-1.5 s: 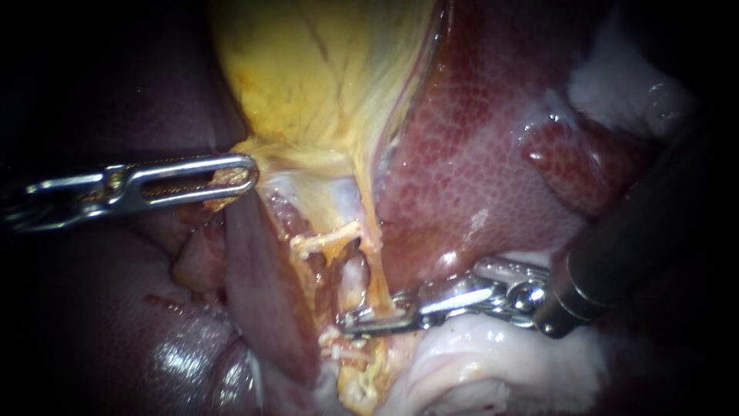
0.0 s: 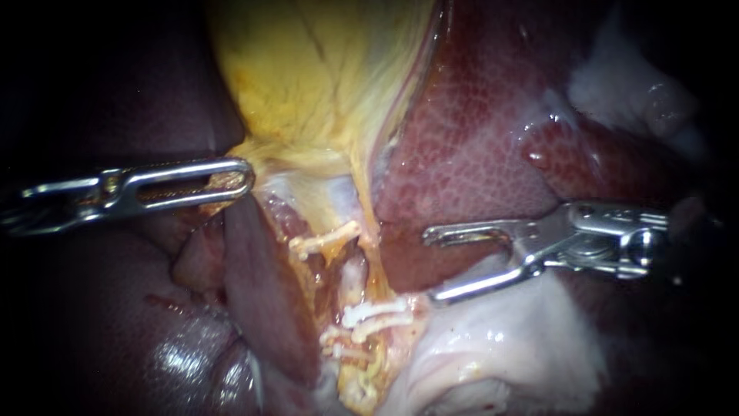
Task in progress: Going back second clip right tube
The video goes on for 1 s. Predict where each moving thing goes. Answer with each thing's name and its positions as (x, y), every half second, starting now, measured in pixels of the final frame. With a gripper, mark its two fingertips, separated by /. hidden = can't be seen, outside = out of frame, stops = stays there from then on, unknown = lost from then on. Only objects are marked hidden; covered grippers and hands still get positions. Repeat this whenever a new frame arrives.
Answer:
yellow gallbladder: (322, 83) (335, 87) (351, 91)
left gripper: (253, 171)/(251, 180) (292, 196)/(289, 206) (331, 211)/(328, 222)
right gripper: (424, 236)/(431, 299) (436, 221)/(443, 289) (442, 213)/(449, 283)

